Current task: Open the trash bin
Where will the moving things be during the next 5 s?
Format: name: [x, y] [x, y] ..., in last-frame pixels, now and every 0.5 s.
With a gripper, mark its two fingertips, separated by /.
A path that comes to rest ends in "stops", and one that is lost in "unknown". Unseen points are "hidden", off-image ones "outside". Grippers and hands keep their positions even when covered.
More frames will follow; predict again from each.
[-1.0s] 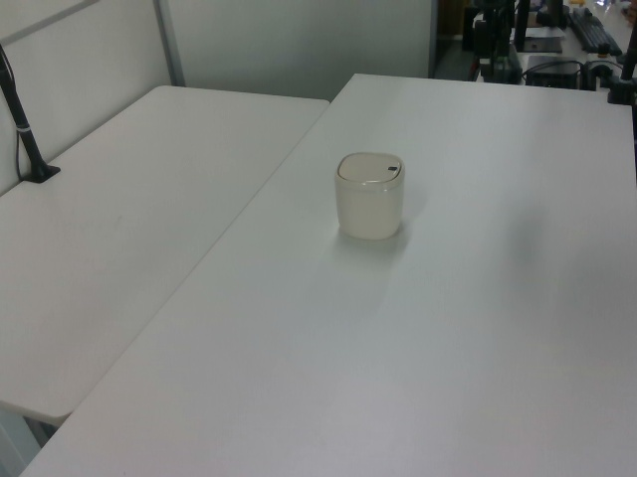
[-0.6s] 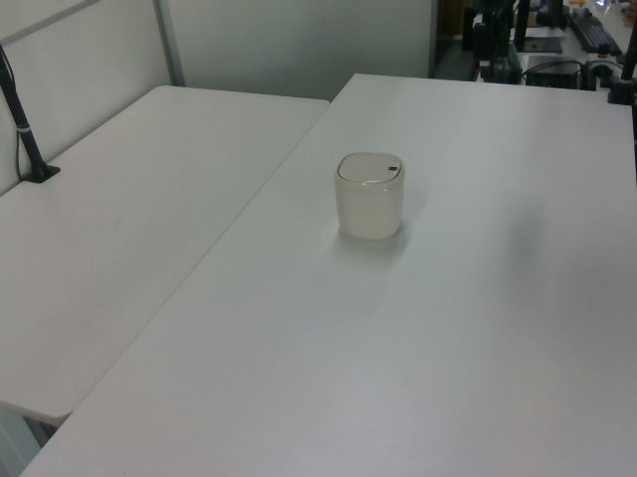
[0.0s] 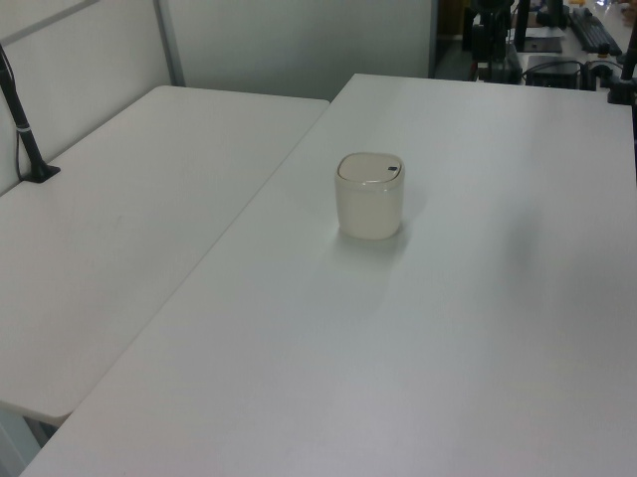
gripper: [499, 59]/[485, 80] [486, 71]/[477, 92] [481, 86]/[479, 92] [452, 103]/[451, 103] [405, 142]/[404, 143] [385, 165]/[385, 165] [377, 158]/[377, 158] [376, 168]/[376, 169] [413, 139]/[412, 140] [464, 78]/[462, 82] [479, 59]/[469, 78]

